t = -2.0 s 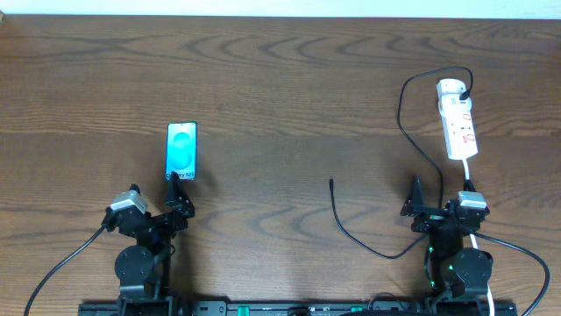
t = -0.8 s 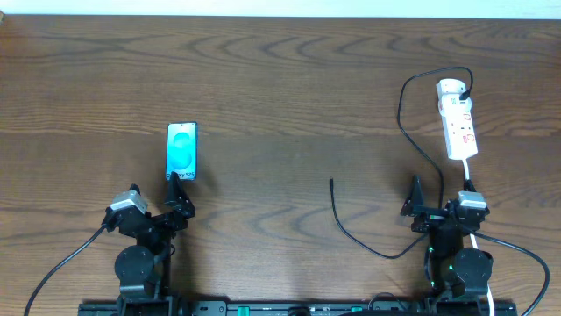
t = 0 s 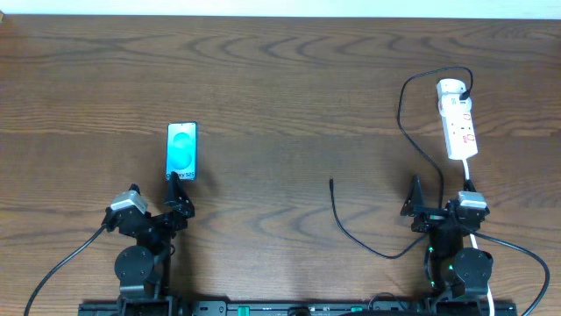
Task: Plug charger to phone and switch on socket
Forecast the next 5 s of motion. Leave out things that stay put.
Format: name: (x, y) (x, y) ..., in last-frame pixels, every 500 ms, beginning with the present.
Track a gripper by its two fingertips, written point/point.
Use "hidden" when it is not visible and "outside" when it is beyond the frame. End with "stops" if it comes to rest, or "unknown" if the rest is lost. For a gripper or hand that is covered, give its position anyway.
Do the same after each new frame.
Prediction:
robot's left gripper: (137, 185)/(174, 175) (124, 166)/(167, 157) (129, 97)/(175, 87) (155, 134)/(194, 124) (158, 146)/(195, 138) (150, 143)/(192, 138) (156, 141)/(197, 138) (163, 150)/(201, 148) (162, 144)/(201, 142) stops

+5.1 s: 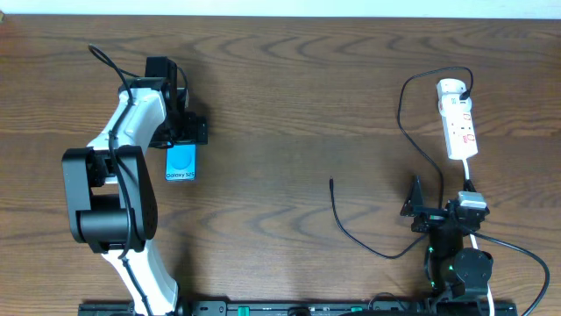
blue-screen Galaxy phone: (181, 151) (181, 151) (181, 151) (181, 152) (183, 152) (183, 152) (183, 152) (183, 151) (188, 143) (196, 129) (224, 120)
robot's left gripper: (162, 142)/(201, 141) (165, 148)/(202, 146) (164, 148)/(203, 146) (167, 148)/(200, 147) (169, 149)/(197, 148) (170, 149)/(196, 148) (170, 149)/(196, 148) (170, 148)/(196, 147) (176, 139)/(202, 138) (181, 122)/(207, 111) (223, 128)/(234, 100)

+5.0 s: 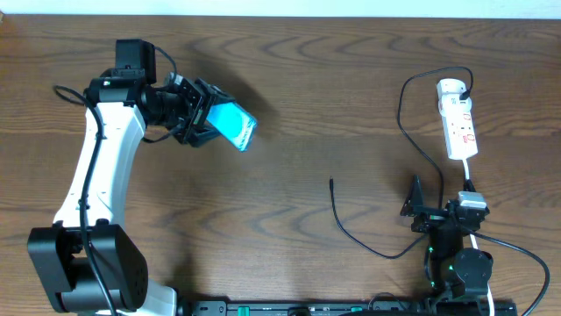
blue-screen Galaxy phone: (224, 120) (245, 100) (242, 88) (235, 88) (228, 97) (208, 132) (202, 140) (202, 140) (202, 140) (201, 141) (201, 146)
robot's left gripper: (223, 128)/(234, 100) (247, 116)/(246, 81) (243, 108)/(240, 71) (239, 100)/(235, 63) (226, 116)/(227, 83) (197, 152)/(204, 122) (189, 155)/(197, 126) (189, 155)/(197, 126) (189, 155)/(197, 125) (189, 155)/(196, 125) (193, 162)/(193, 132)
robot's right gripper: (416, 176)/(464, 181) (416, 176)/(464, 181) (416, 176)/(464, 181) (416, 176)/(464, 181) (416, 176)/(464, 181) (416, 176)/(464, 181) (414, 176)/(462, 180) (410, 141)/(460, 140) (330, 68)/(340, 58) (267, 101)/(274, 107) (238, 115)/(252, 120)

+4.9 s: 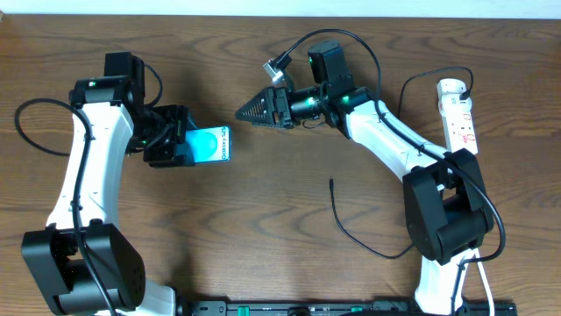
blue-screen Galaxy phone: (201, 146) (202, 146) (203, 146) (205, 146) (207, 146) (209, 146) (211, 145) (212, 145) (212, 148) (211, 150) (222, 134)
robot's left gripper: (192, 162)/(194, 132) (194, 162)/(192, 132) (194, 162)/(192, 132) (199, 162)/(197, 133) (199, 163)/(198, 133) (203, 162)/(202, 133) (206, 161)/(205, 132) (207, 161)/(205, 132) (206, 161)/(205, 132) (204, 143)/(204, 142) (209, 126)/(212, 83)
robot's right gripper: (238, 115)/(252, 120) (226, 123)/(242, 128) (209, 137)/(228, 140) (201, 142)/(221, 146) (206, 141)/(218, 144) (206, 140)/(218, 143) (207, 140)/(216, 142) (209, 140)/(214, 141) (210, 140)/(213, 141) (211, 143)/(211, 143) (218, 134)/(218, 134)

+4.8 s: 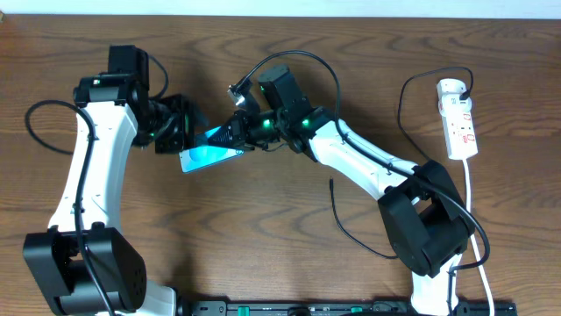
blue-screen Galaxy phone: (209, 150) (240, 110) (259, 47) (227, 52) (212, 49) (212, 42) (207, 38) (206, 39) (205, 45) (206, 52) (208, 55)
robot's left gripper: (206, 143)/(206, 122) (220, 106)/(224, 62) (221, 89)/(225, 49) (211, 59)/(216, 22) (203, 44)/(206, 20) (199, 26)/(201, 9) (202, 25)/(204, 15) (204, 25)/(204, 23) (202, 34)/(203, 32) (202, 42)/(202, 40) (202, 43)/(203, 41)
robot's right gripper: (212, 141)/(212, 141) (242, 106)/(243, 107) (267, 42)/(267, 42) (219, 52)/(219, 52) (217, 44)/(217, 44) (219, 38)/(219, 39) (215, 37)/(215, 37) (214, 38)/(214, 38) (212, 44)/(212, 44) (211, 45)/(210, 54) (210, 28)/(207, 68)

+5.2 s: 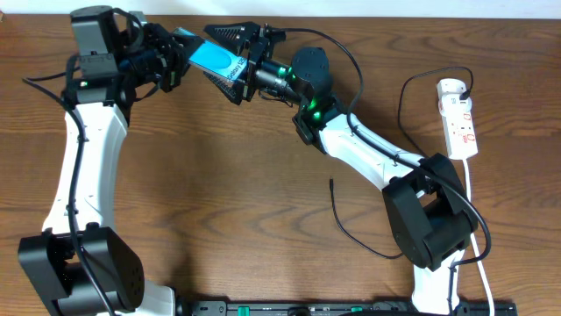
blue-screen Galaxy phone: (209, 55) (180, 53) (153, 55) (158, 65) (209, 87) (240, 100) stops
robot's left gripper: (198, 42)/(199, 41) (167, 42)/(167, 40) (129, 45)/(128, 43) (145, 50)/(145, 49) (219, 75)/(219, 74) (242, 85)/(242, 84) stops
robot's right gripper: (208, 32)/(206, 70) (205, 45)/(210, 76) (228, 87)/(249, 110) (297, 126)/(335, 138) (327, 130)/(372, 131) (327, 165)/(368, 165) (318, 181)/(357, 181) (309, 191)/(343, 189) (313, 192)/(340, 191) (319, 193)/(336, 193) (324, 193)/(331, 193)

